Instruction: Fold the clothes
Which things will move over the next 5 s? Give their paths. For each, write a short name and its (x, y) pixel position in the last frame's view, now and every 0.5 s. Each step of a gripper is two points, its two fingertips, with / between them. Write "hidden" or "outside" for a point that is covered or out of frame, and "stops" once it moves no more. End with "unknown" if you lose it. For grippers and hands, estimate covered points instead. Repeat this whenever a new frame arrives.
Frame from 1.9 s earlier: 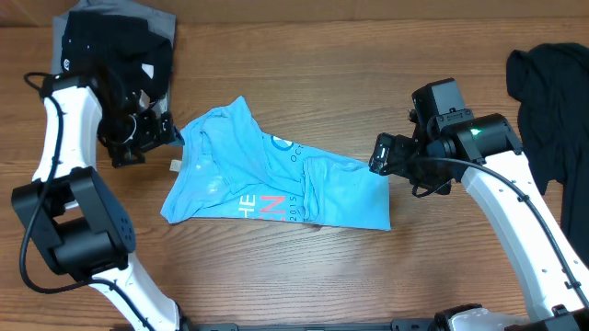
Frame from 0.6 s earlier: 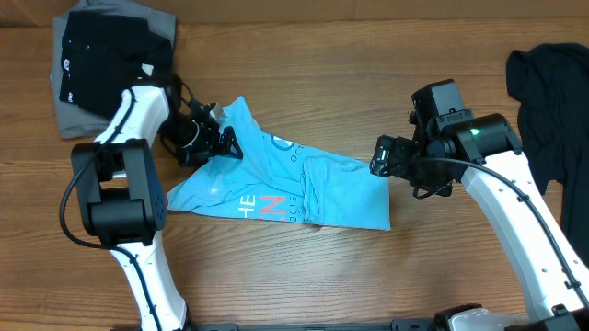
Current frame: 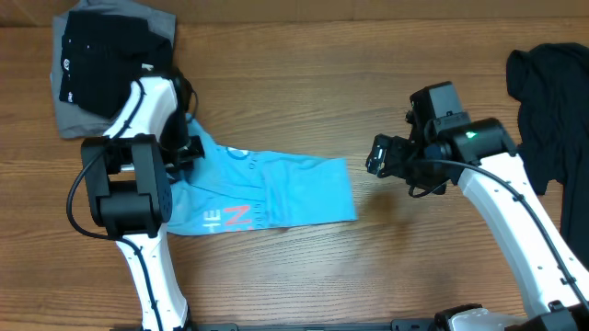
light blue printed T-shirt: (245, 188) (262, 188) (280, 188) (283, 187) (283, 187) (283, 187) (283, 187) (283, 188) (284, 193) stops
robot's left gripper: (184, 183)/(185, 183) (211, 151)/(212, 151) (271, 162)/(274, 162) (285, 165)/(299, 166) (242, 153)/(279, 149) (215, 173)/(252, 160) (249, 188)/(261, 184) (276, 189)/(276, 189) (307, 216)/(330, 216) (251, 159)/(276, 154) (175, 158)/(218, 141)
robot's right gripper: (368, 165)/(411, 179) (326, 187)/(362, 198) (313, 189)/(346, 203) (312, 189)/(346, 204) (362, 168)/(395, 191) (360, 165)/(394, 186) (360, 165)/(394, 186) (361, 164)/(395, 184) (363, 162)/(397, 182) (379, 151)/(413, 175) (299, 180)/(342, 179)

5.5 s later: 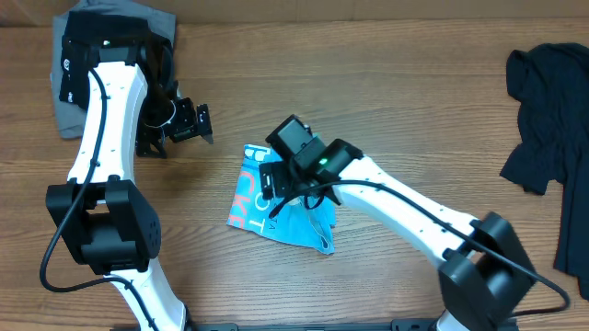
light blue printed T-shirt: (284, 196) (284, 196) (284, 196) (292, 193) (306, 187) (320, 182) (333, 179) (338, 177) stops
robot's right gripper: (267, 185)/(310, 180) (271, 183)/(314, 178) (281, 186)/(311, 182) (315, 173)/(328, 173) (339, 163)/(360, 165) (358, 161)/(400, 170) (375, 132)/(418, 146) (340, 120)/(383, 128) (352, 138)/(380, 142) (387, 137)/(396, 139) (385, 155)/(421, 164)

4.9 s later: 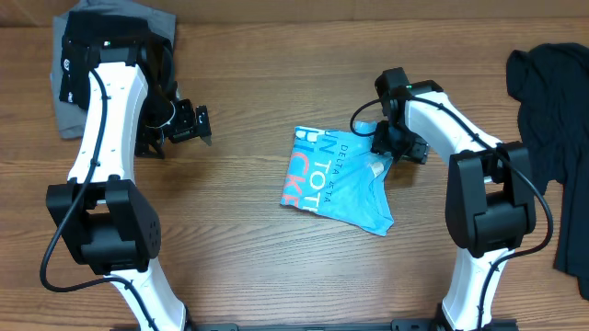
light blue printed T-shirt: (341, 176) (342, 178) (340, 180) (340, 183) (342, 183) (344, 183) (344, 183) (345, 184) (332, 175) (261, 122) (194, 69)
robot's left gripper: (166, 158)/(210, 143) (166, 158)/(210, 143) (166, 156)/(210, 142) (166, 157)/(210, 142) (173, 148)/(215, 134) (251, 166)/(288, 160) (285, 173)/(320, 176) (302, 168)/(331, 171) (308, 173)/(310, 173) (221, 100)/(224, 100) (147, 45)/(150, 45)
robot's right gripper: (384, 154)/(415, 161) (398, 150)/(439, 161) (365, 165)/(404, 176) (352, 202)/(383, 208) (361, 182)/(404, 192) (371, 160)/(418, 173) (372, 163)/(419, 176) (372, 164)/(419, 177) (374, 165)/(421, 178) (379, 164)/(428, 176) (380, 163)/(428, 176)

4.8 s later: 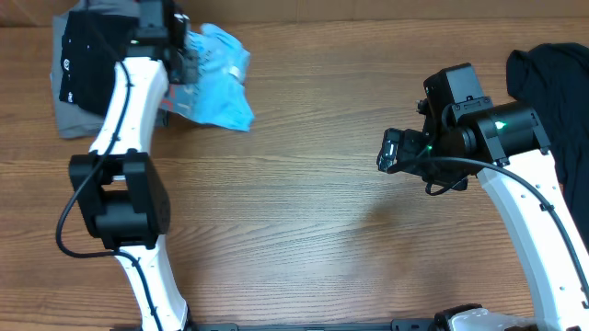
light blue printed T-shirt: (208, 79) (172, 54) (143, 44) (114, 49) (110, 56) stops
robot's left gripper: (173, 67)/(176, 67) (128, 19)/(132, 18) (86, 29)/(90, 28) (47, 57)/(77, 49) (44, 62)/(87, 42) (69, 66)/(113, 37) (94, 152)/(153, 143) (145, 247)/(207, 256) (149, 248)/(209, 256) stops
robot's right gripper: (379, 163)/(428, 175) (380, 164)/(428, 178) (380, 165)/(429, 180) (382, 170)/(431, 185) (380, 163)/(428, 179) (372, 168)/(419, 182) (380, 205)/(434, 212) (408, 221)/(455, 234) (414, 205)/(462, 221) (415, 207)/(463, 222) (484, 220)/(529, 250)

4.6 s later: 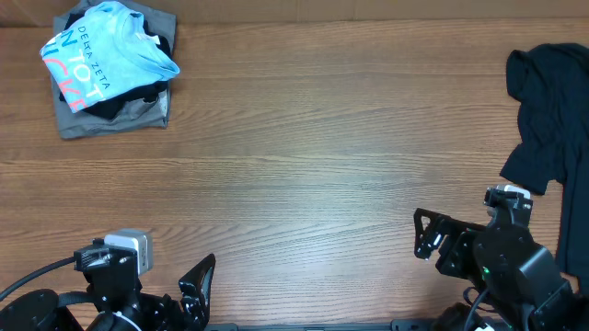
robot's left gripper: (150, 248)/(209, 256) (150, 248)/(209, 256) (150, 248)/(209, 256) (150, 248)/(209, 256) (150, 248)/(209, 256) (150, 248)/(209, 256) (151, 247)/(210, 257) (152, 214)/(207, 225) (153, 187)/(202, 189) (152, 199)/(196, 192) (150, 200)/(194, 192)
robot's right gripper: (418, 214)/(469, 228) (504, 226)/(547, 260) (488, 187)/(523, 213) (454, 175)/(490, 185) (441, 180)/(477, 191) stops

